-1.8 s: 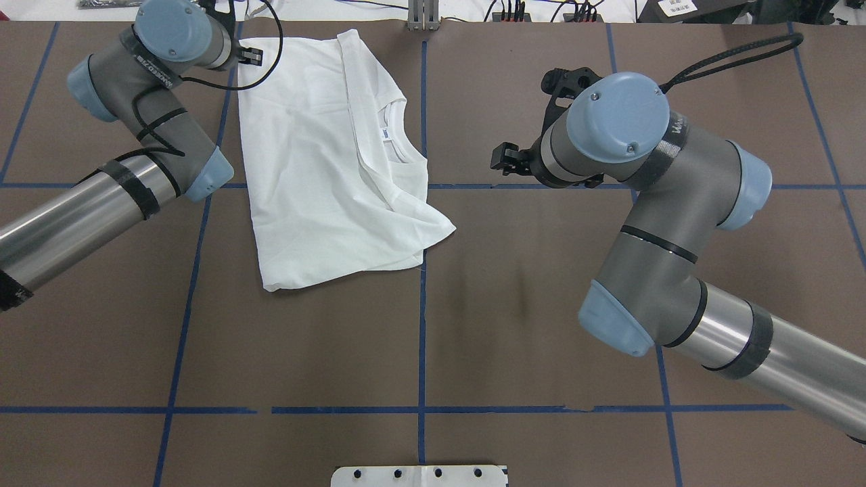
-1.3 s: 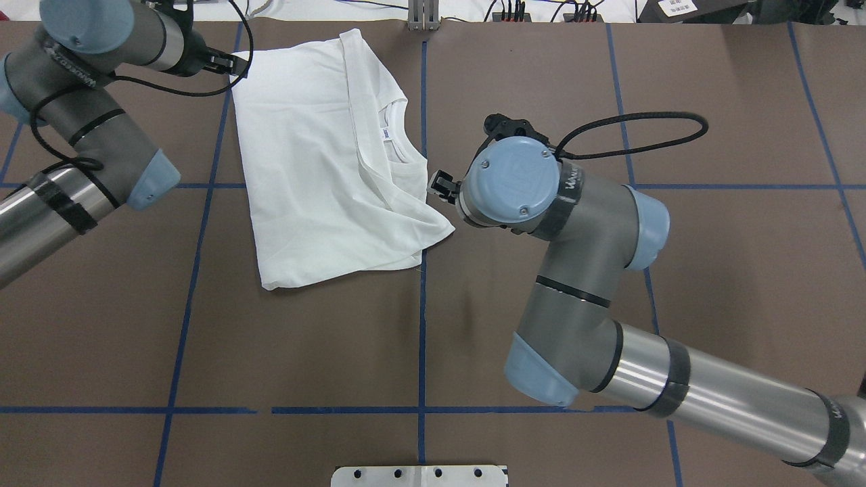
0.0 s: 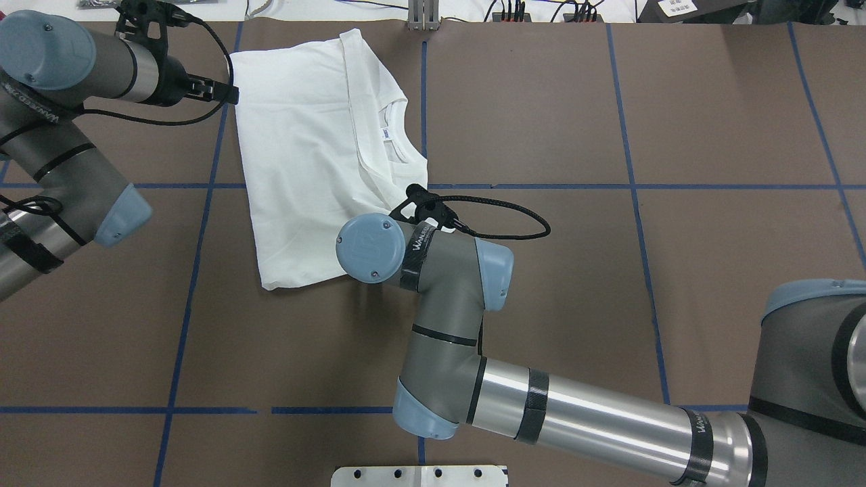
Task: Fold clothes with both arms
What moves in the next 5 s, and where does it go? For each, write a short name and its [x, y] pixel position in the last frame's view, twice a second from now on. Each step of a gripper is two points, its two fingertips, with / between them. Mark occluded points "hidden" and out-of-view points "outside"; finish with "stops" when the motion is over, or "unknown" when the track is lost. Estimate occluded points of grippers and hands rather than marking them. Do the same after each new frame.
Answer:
white T-shirt: [332, 166] [332, 166] [332, 164] [333, 158] [333, 158] [333, 158] [336, 159] [343, 160] [371, 194] [399, 228] [412, 233]
robot's left gripper: [191, 88]/[238, 98] [191, 89]/[237, 99] [191, 89]/[237, 99] [219, 133]/[264, 139] [267, 248]/[310, 239] [285, 277]/[312, 267] [299, 272]/[305, 270] [319, 267]/[321, 267] [354, 273]/[356, 273] [352, 302]/[354, 302] [343, 287]/[345, 286]
robot's right gripper: [395, 244]/[428, 269] [391, 249]/[418, 271] [401, 250]/[403, 252] [413, 232]/[415, 234] [412, 230]/[415, 232] [414, 230]/[416, 233] [420, 232]/[422, 234] [428, 234]/[430, 236] [477, 282]/[480, 284] [496, 339]/[500, 341] [496, 293]/[500, 295]

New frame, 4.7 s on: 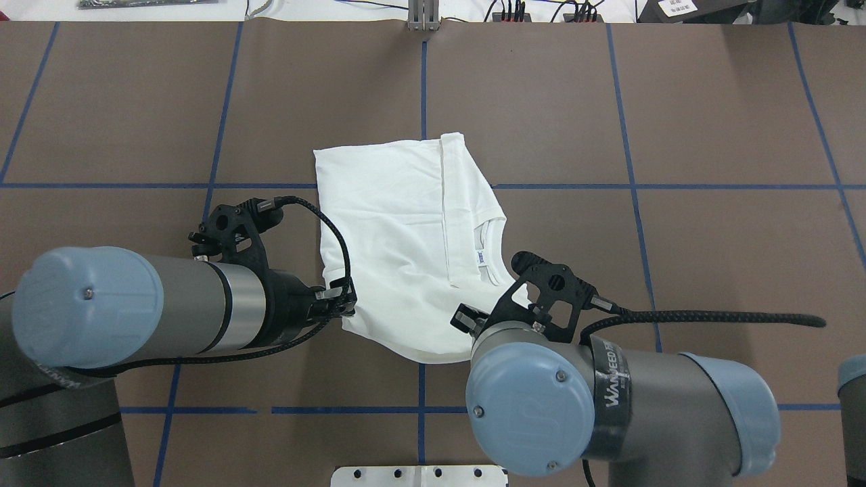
white T-shirt: [413, 245] [411, 222] [403, 205] [397, 185] [395, 176] stops
robot's left gripper: [349, 306]/[351, 305] [336, 244]/[338, 243] [331, 157]/[333, 156] [326, 114]/[328, 114] [328, 108]/[336, 106] [310, 117]/[354, 113] [316, 147]/[362, 148] [297, 99]/[342, 99] [299, 69]/[346, 68] [239, 78]/[292, 88] [46, 71]/[103, 95]
robot's right gripper: [498, 330]/[502, 332] [485, 250]/[489, 252] [462, 181]/[466, 183] [452, 144]/[455, 146] [439, 126]/[455, 132] [423, 112]/[469, 128] [434, 117]/[483, 130] [439, 120]/[487, 133] [445, 124]/[493, 137] [491, 117]/[541, 124] [663, 102]/[713, 95]

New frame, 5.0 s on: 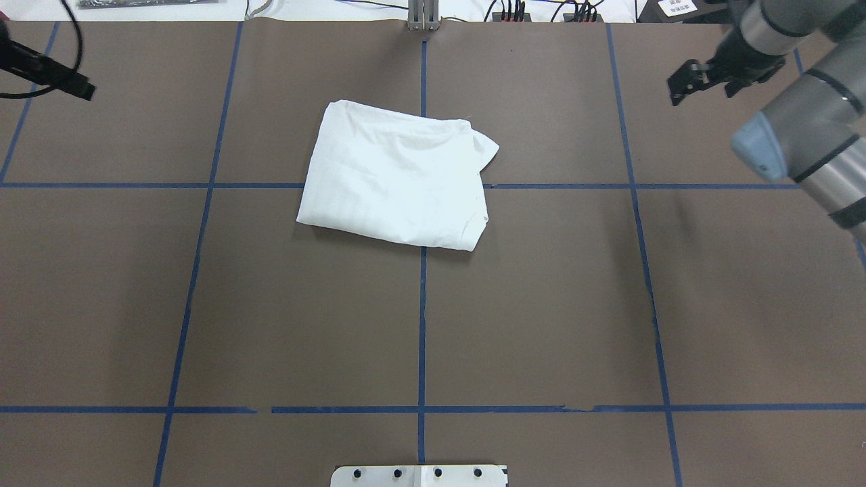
robot's left gripper: [34, 73]/[92, 96] outside outside outside stops
robot's right gripper: [674, 102]/[725, 95] outside outside outside stops

